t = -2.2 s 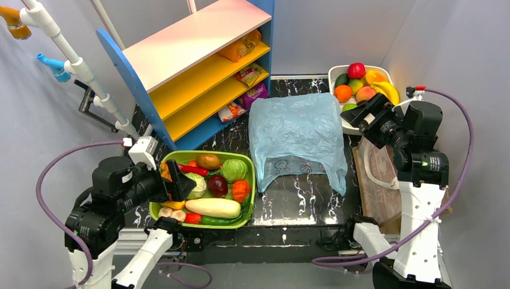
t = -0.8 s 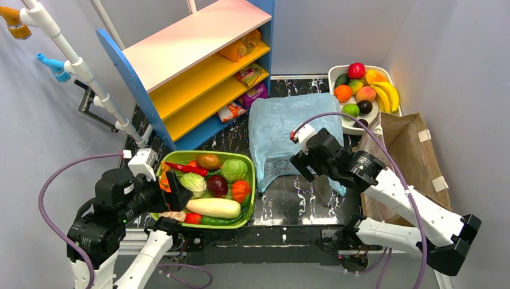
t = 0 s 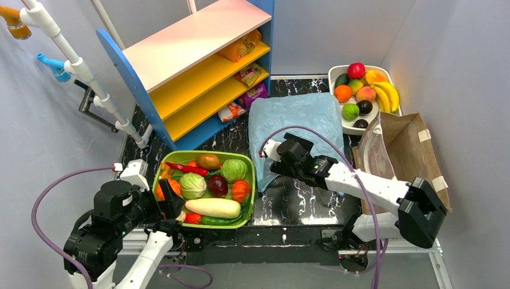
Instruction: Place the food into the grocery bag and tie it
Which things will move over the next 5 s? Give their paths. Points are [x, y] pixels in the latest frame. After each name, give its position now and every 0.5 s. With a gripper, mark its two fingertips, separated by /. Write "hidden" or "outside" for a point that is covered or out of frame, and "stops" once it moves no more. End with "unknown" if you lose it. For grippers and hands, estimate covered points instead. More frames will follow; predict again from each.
light blue plastic bag: [296, 137] [295, 134] [294, 130] [293, 128] [293, 132] [289, 138] [300, 142] [303, 150] [301, 157] stops
robot's left gripper: [158, 202]/[185, 199] [155, 207]/[181, 201] [155, 206]/[181, 200] [155, 205]/[182, 199] [157, 201]/[183, 196] [162, 193]/[187, 187] [167, 186]/[192, 182] [149, 188]/[178, 179] [140, 197]/[170, 187] [149, 194]/[177, 182] [152, 196]/[175, 178]
robot's right gripper: [291, 162]/[300, 142] [290, 151]/[299, 132] [295, 133]/[306, 115] [302, 121]/[306, 115] [306, 113]/[306, 113] [317, 108]/[317, 108] [328, 128]/[328, 128] [312, 145]/[312, 145] [309, 148]/[309, 148] stops

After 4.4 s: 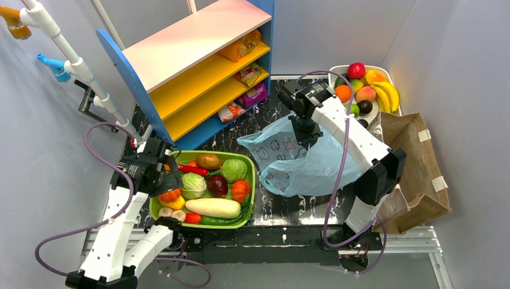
light blue plastic bag: [301, 157] [302, 160] [302, 162] [303, 164] [303, 166] [303, 167] [302, 168] [303, 169] [305, 171] stops
small orange pumpkin: [169, 191] [169, 191] [169, 191] [170, 191] [171, 191] [170, 192] [168, 188] [182, 179] [214, 169] [245, 159] [269, 153]
robot's left gripper: [145, 196]/[174, 186] [152, 195]/[178, 181] [154, 197]/[175, 177] [164, 200]/[178, 176] [162, 208]/[173, 183] [165, 202]/[172, 181] [162, 202]/[170, 184] [159, 193]/[168, 174] [168, 173]/[180, 156] [212, 157]/[228, 148] [254, 150]/[272, 146]
robot's right gripper: [308, 148]/[308, 148] [308, 149]/[308, 149] [308, 152]/[308, 152] [306, 157]/[306, 157] [304, 159]/[304, 159] [304, 162]/[304, 162] [305, 163]/[305, 163] [306, 162]/[306, 162] [309, 156]/[309, 156] [306, 157]/[306, 157] [305, 159]/[305, 159]

